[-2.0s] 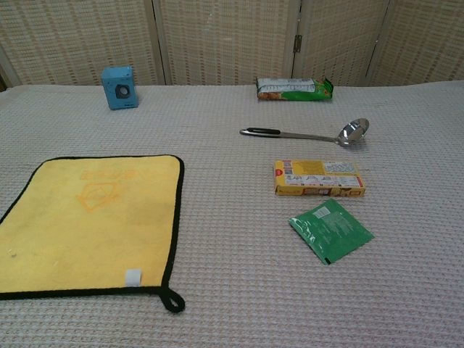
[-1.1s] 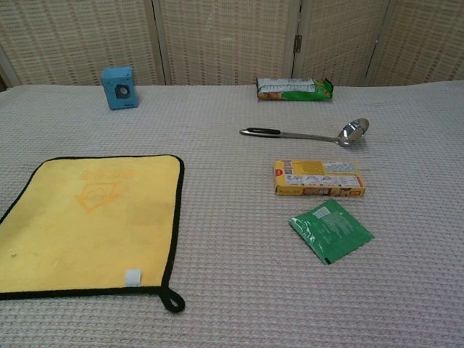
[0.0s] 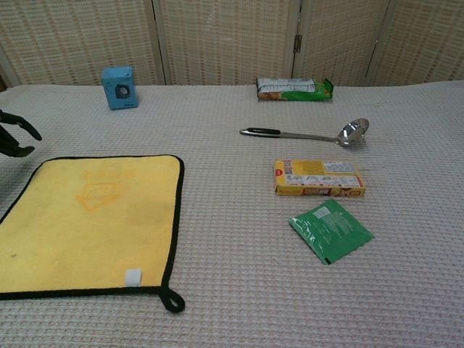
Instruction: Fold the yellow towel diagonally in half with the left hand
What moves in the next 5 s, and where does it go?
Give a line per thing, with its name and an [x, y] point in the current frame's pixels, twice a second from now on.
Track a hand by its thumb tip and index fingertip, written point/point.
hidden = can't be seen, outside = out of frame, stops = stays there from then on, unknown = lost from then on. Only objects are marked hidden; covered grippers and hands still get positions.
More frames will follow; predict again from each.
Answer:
yellow towel with dark backing: [90, 227] [90, 227] [90, 227] [90, 227] [91, 225] [91, 226] [96, 232] [98, 235] [99, 236] stops
left robot hand: [33, 148]/[41, 139] [44, 163]/[50, 154] [43, 167]/[49, 159] [50, 169]/[51, 162] [57, 161]/[57, 155] [67, 159]/[68, 153] [86, 191]/[87, 184] [107, 208]/[109, 201] [116, 220]/[117, 213] [118, 240]/[120, 232] [125, 256]/[127, 248]

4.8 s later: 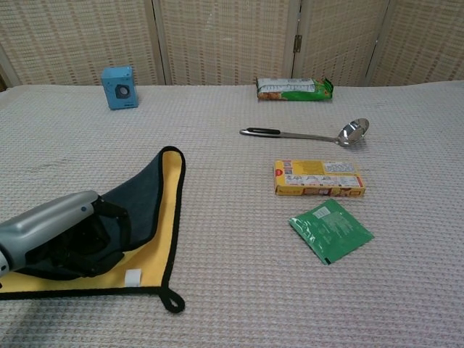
left robot hand: [123, 254]/[125, 246] [128, 260]/[130, 251] [133, 260]/[154, 225] [116, 276]/[160, 201] [105, 242]/[130, 185] [113, 254]/[133, 198] [125, 268]/[145, 207] [136, 273]/[156, 213] [136, 261]/[157, 200] [100, 216]/[121, 153] outside

